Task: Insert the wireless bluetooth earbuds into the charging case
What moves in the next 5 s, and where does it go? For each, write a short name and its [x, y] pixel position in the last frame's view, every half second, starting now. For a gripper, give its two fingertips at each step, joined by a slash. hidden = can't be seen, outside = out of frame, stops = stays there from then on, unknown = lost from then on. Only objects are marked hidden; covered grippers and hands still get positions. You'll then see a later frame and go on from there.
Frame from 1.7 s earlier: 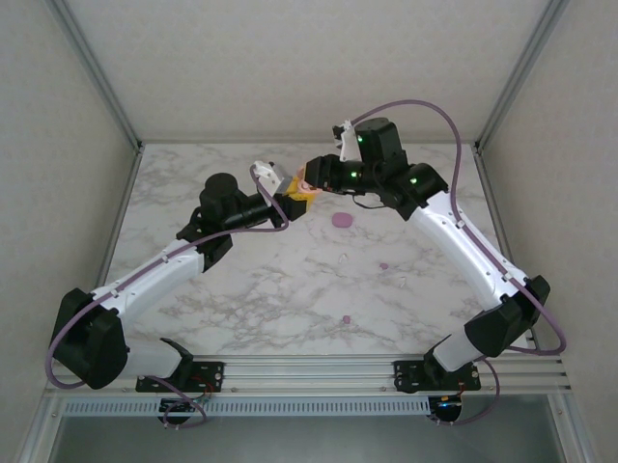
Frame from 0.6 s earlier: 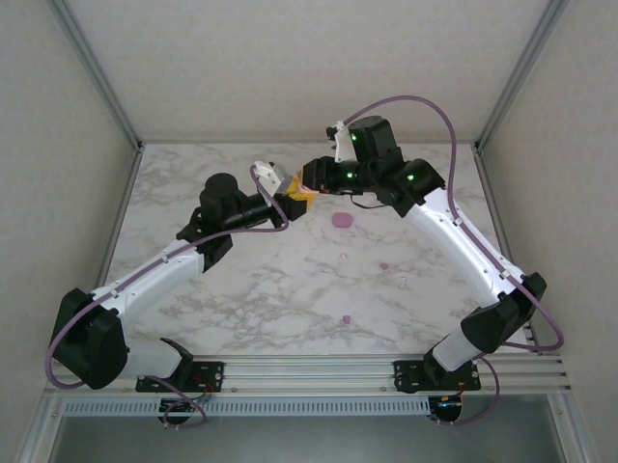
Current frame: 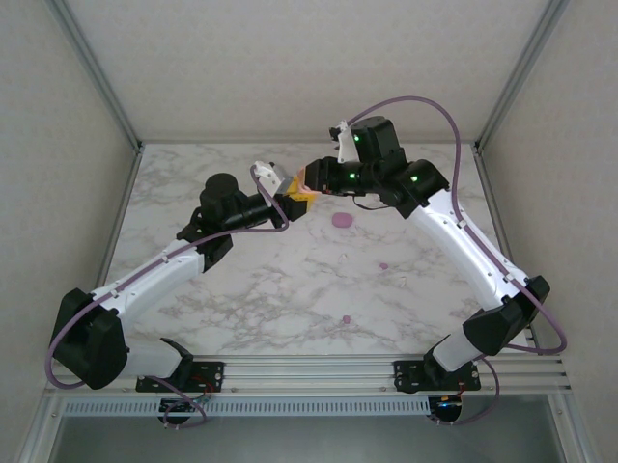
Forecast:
peach charging case: [308, 182] [308, 182] [308, 182] [308, 183] [311, 184] [313, 185] [313, 183] [314, 178] [318, 174] [319, 175] [303, 191]
robot's left gripper: [306, 184]/[312, 193] [306, 184]/[312, 193] [305, 184]/[312, 193] [305, 183]/[311, 192] [305, 183]/[312, 193] [309, 190]/[314, 200] [309, 182]/[315, 192] [312, 175]/[318, 185] [311, 174]/[319, 188] [281, 183]/[302, 201] [227, 175]/[264, 182]
robot's right gripper: [304, 177]/[311, 178] [301, 179]/[308, 180] [299, 178]/[306, 180] [302, 179]/[309, 181] [321, 162]/[331, 164] [311, 155]/[323, 160] [319, 174]/[329, 180] [313, 174]/[318, 183] [316, 176]/[318, 180] [325, 173]/[328, 178] [304, 196]/[308, 200]

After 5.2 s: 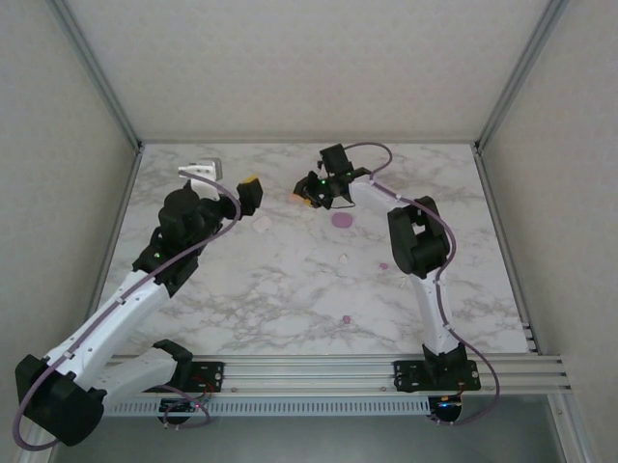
peach charging case: [297, 198] [301, 206] stops
purple charging case: [342, 220] [342, 220] [342, 220] [342, 220] [341, 224] [340, 229] [339, 219] [337, 206] [332, 190] stops
robot's left gripper: [215, 175]/[251, 175] [218, 177]/[253, 177] [224, 177]/[259, 177] [228, 176]/[262, 176] [232, 175]/[266, 175] [234, 175]/[267, 176] [234, 175]/[267, 176] [238, 174]/[269, 172] [276, 169]/[294, 167] [315, 178]/[328, 179] [326, 187]/[330, 187]
robot's right gripper: [295, 194]/[299, 198] [295, 203]/[304, 208] [310, 203]/[325, 207] [338, 196]/[352, 200] [331, 209]/[345, 212] [331, 223]/[346, 224] [331, 233]/[347, 229] [335, 230]/[346, 227] [326, 199]/[335, 191] [322, 200]/[331, 189] [322, 199]/[331, 187]

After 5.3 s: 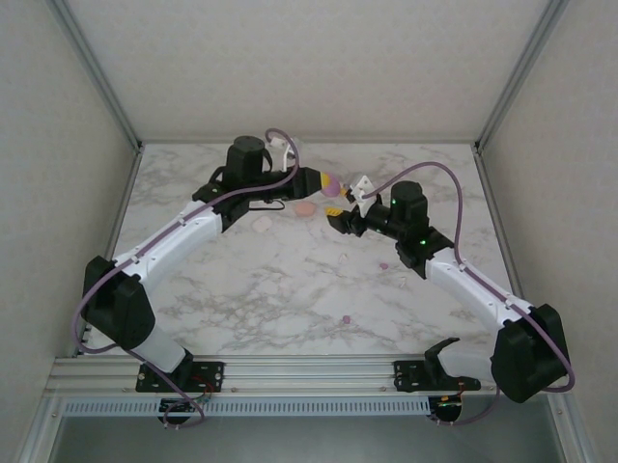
purple charging case: [330, 185] [331, 179] [332, 180] [332, 180] [332, 179] [333, 179] [323, 190] [322, 194] stops
robot's left gripper: [324, 181]/[327, 180] [326, 175]/[328, 174] [326, 176]/[328, 175] [326, 176]/[328, 175] [326, 176]/[329, 175] [306, 170]/[321, 175] [303, 191]/[311, 213] [315, 190]/[319, 211] [317, 193]/[320, 209] stops
robot's right gripper: [325, 208]/[337, 191] [325, 196]/[338, 178] [326, 195]/[338, 177] [327, 191]/[339, 173] [327, 189]/[336, 175] [330, 188]/[337, 176] [325, 201]/[327, 189] [325, 207]/[326, 195] stops

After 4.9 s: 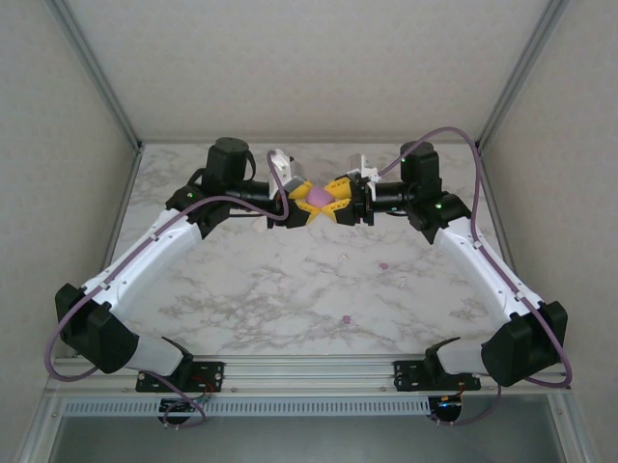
purple charging case: [320, 197] [320, 196] [321, 195] [321, 195] [319, 190] [313, 182] [309, 178] stops
robot's left gripper: [317, 195]/[320, 211] [318, 196]/[320, 209] [318, 195]/[320, 207] [316, 197]/[319, 208] [314, 193]/[318, 204] [309, 188]/[314, 196] [303, 183]/[309, 192] stops
robot's right gripper: [323, 208]/[323, 195] [323, 210]/[323, 195] [324, 208]/[327, 189] [329, 196]/[333, 179] [331, 183]/[341, 167] [395, 164]/[425, 172] [378, 252]/[391, 263] [374, 259]/[386, 269] [375, 262]/[386, 270] [377, 264]/[386, 269] [374, 255]/[384, 259]

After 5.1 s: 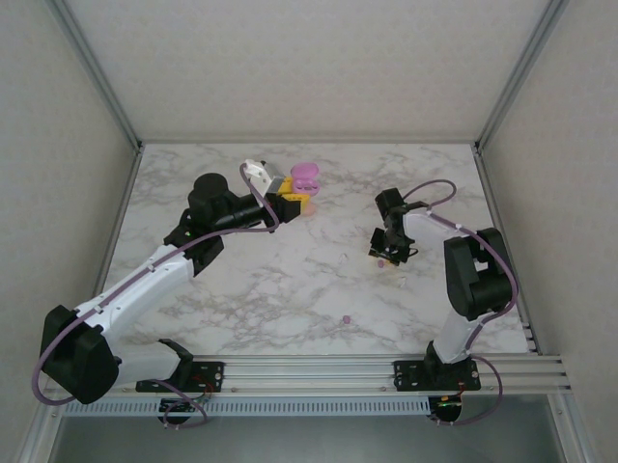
purple charging case: [305, 178] [305, 180] [305, 180] [305, 180] [305, 180] [304, 180] [305, 183] [309, 184] [313, 185] [316, 185] [319, 182]
purple earbud: [380, 263] [380, 263] [380, 263] [380, 264] [381, 265] [381, 259] hidden hidden hidden [337, 179] [334, 178]
robot's left gripper: [300, 185]/[307, 194] [300, 186]/[306, 195] [300, 187]/[306, 196] [300, 187]/[306, 195] [300, 187]/[306, 195] [299, 186]/[306, 195] [299, 187]/[306, 196] [304, 191]/[310, 202] [311, 191]/[316, 202] [312, 186]/[317, 197] [315, 184]/[319, 195]
robot's right gripper: [375, 256]/[385, 260] [371, 257]/[381, 259] [374, 262]/[382, 262] [376, 262]/[382, 262] [376, 263]/[383, 263] [377, 263]/[382, 263] [368, 220]/[373, 221] [356, 186]/[359, 187] [344, 180]/[346, 182] [335, 172]/[336, 176] [332, 170]/[333, 173]

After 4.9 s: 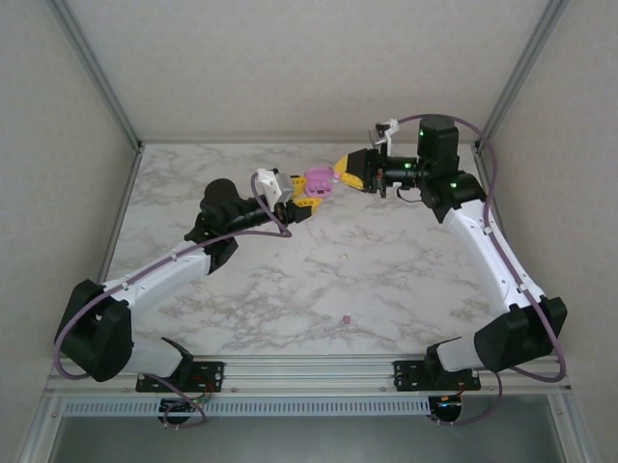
purple charging case: [319, 182] [320, 179] [319, 179] [319, 179] [319, 179] [320, 179] [318, 178] [308, 172] [301, 173] [293, 175] [289, 176]
purple earbud: [336, 176] [324, 184] [320, 185] [316, 184] [315, 185] [316, 185] [314, 184] [305, 179] [297, 181] [290, 183] [286, 184]
robot's left gripper: [314, 185]/[319, 195] [316, 183]/[321, 193] [316, 182]/[321, 192] [316, 181]/[321, 192] [316, 181]/[322, 191] [316, 182]/[322, 192] [315, 181]/[321, 190] [301, 177]/[309, 186] [287, 179]/[295, 188] stops
robot's right gripper: [335, 169]/[336, 173] [323, 176]/[325, 179] [317, 178]/[319, 180] [314, 174]/[317, 177] [311, 175]/[315, 177] [313, 176]/[318, 179] [314, 175]/[323, 180] [375, 207]/[389, 211] [351, 289]/[362, 291] [337, 314]/[348, 312] [337, 317]/[347, 315]

